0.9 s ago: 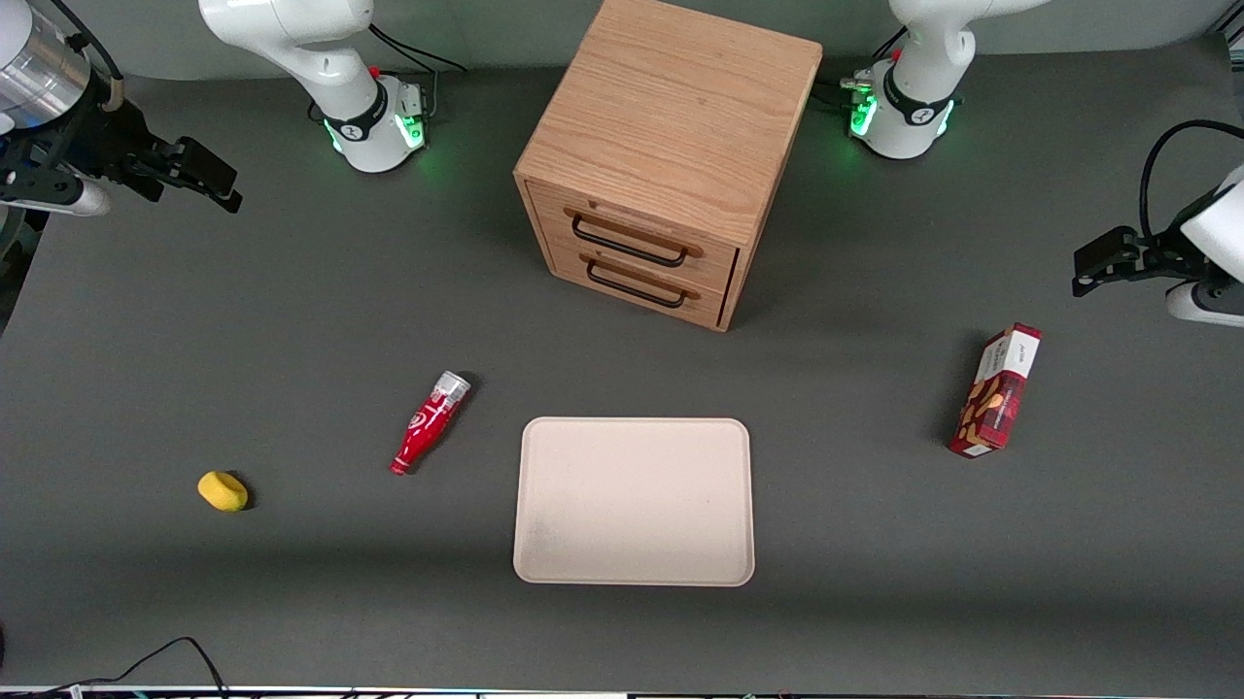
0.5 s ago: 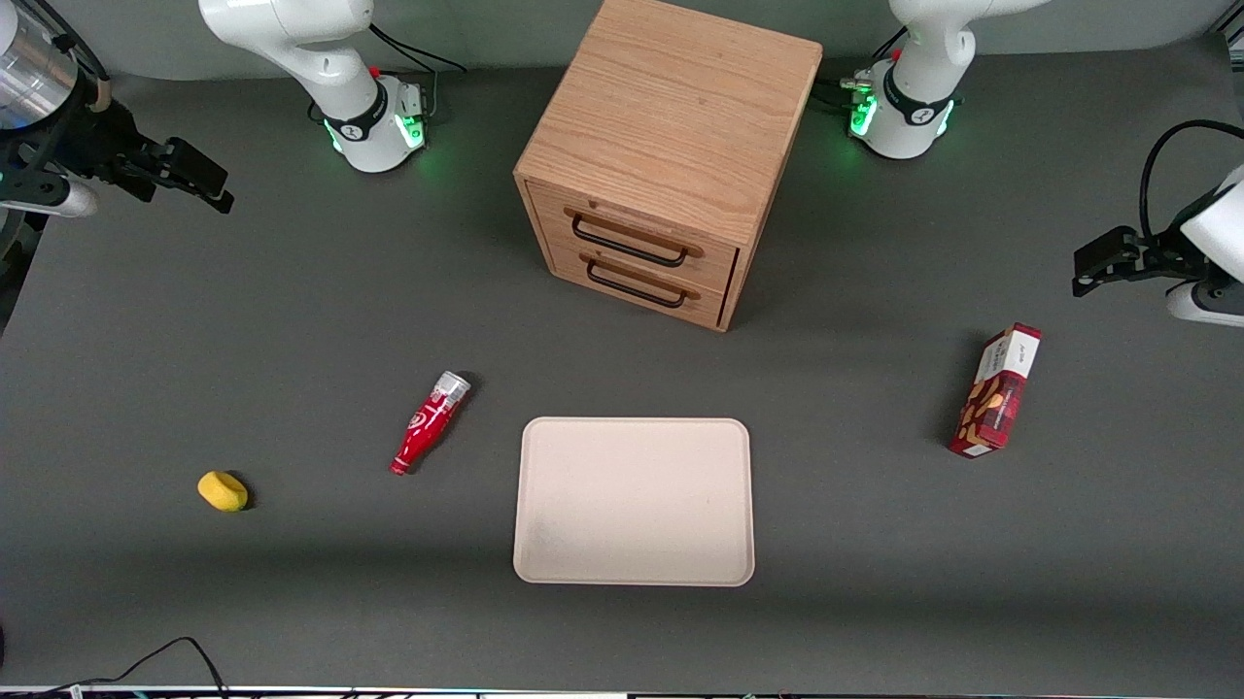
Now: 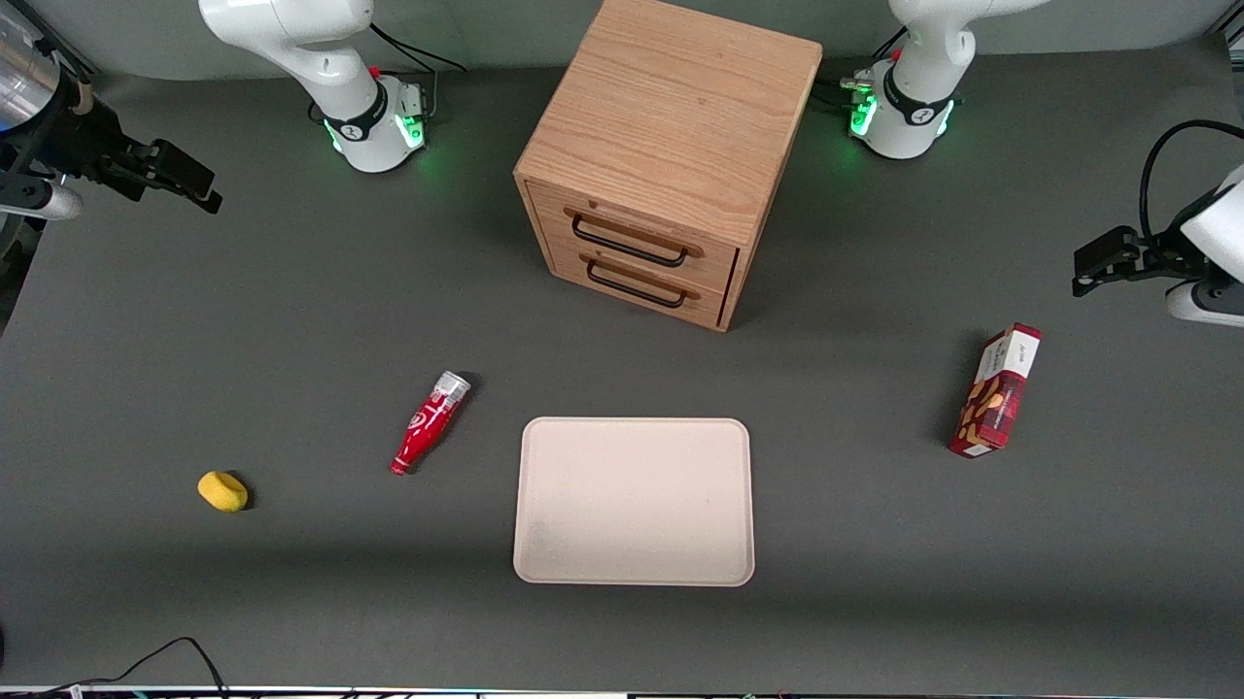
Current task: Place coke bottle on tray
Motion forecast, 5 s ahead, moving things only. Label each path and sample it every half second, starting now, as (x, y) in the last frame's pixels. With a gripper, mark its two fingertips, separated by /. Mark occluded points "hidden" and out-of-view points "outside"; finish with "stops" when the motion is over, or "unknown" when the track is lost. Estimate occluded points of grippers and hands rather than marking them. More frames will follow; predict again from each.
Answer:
red coke bottle: (430, 421) (430, 421) (430, 421) (430, 421) (430, 421) (430, 422) (428, 423) (412, 421) (344, 402) (433, 429) (519, 478)
gripper: (146, 196)/(216, 207) (162, 205)/(234, 214) (268, 299)/(330, 318) (377, 392)/(425, 422) (407, 414)/(448, 445) (414, 407)/(453, 436) (423, 413)/(446, 429) (407, 411)/(433, 427) (337, 394)/(370, 406) (421, 423)/(457, 429) (508, 472)/(539, 477)

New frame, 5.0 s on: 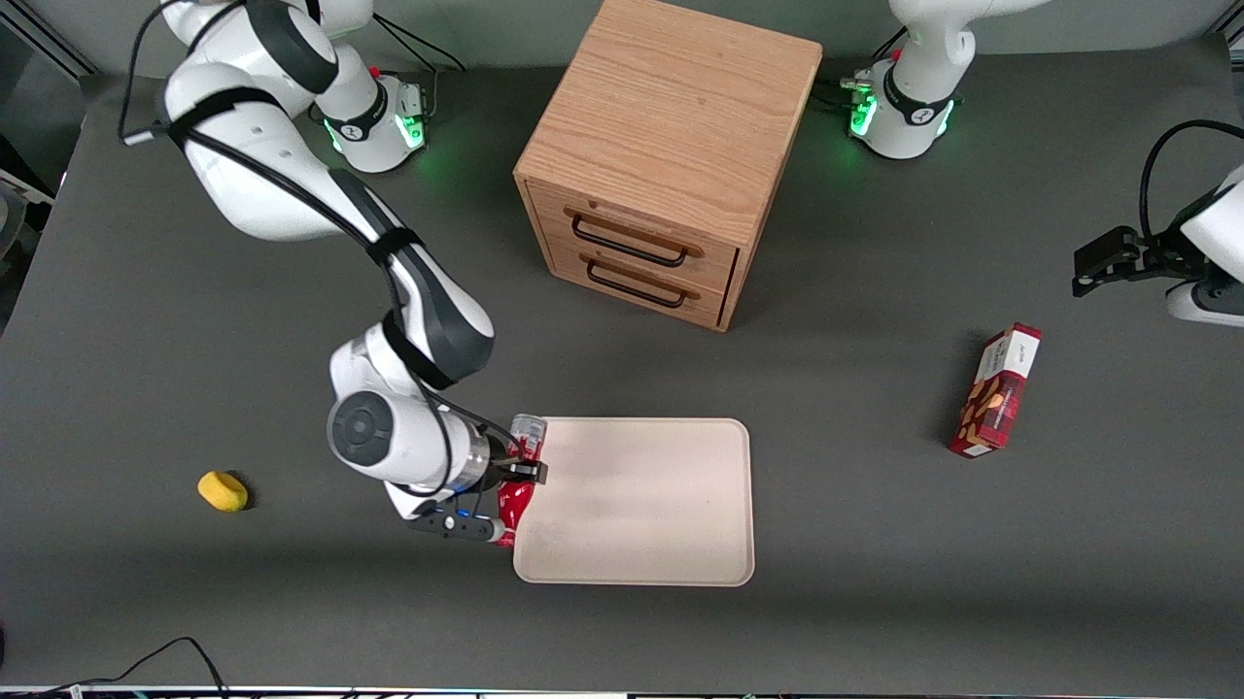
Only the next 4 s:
red coke bottle: (519, 478) (528, 478) (537, 479) (545, 480) stops
gripper: (508, 472)/(539, 477) (511, 479)/(542, 481) (525, 477)/(555, 478) (523, 480)/(563, 479) (517, 482)/(568, 481) (514, 485)/(567, 484) (445, 459)/(508, 462) (254, 329)/(331, 343) (138, 238)/(213, 251)

